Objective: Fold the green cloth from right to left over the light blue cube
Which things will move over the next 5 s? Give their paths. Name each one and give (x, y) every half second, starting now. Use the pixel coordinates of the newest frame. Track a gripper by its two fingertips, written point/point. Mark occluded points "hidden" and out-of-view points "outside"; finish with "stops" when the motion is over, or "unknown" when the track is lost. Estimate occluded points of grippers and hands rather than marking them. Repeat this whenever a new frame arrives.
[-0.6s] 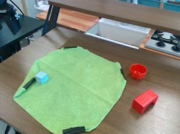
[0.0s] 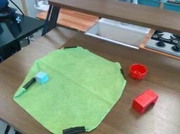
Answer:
green cloth: (71, 88) (71, 88) (71, 88) (71, 88) (71, 88) (71, 88) (71, 88) (71, 88) (71, 88) (70, 88) (68, 88)
black robot gripper: outside outside outside (86, 68)/(107, 72) (94, 71)/(115, 75) (104, 76)/(124, 80) (111, 79)/(131, 83) (113, 81)/(132, 84) (113, 81)/(131, 84) (111, 76)/(125, 78) (106, 69)/(115, 70)

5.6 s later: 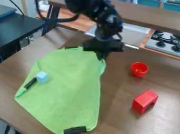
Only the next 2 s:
green cloth: (65, 88) (59, 90) (53, 88) (48, 88) (43, 90)
black robot gripper: (100, 60)/(104, 60) (72, 63)/(76, 64) (44, 65)/(48, 66) (27, 67)/(34, 68) (13, 69)/(26, 71)

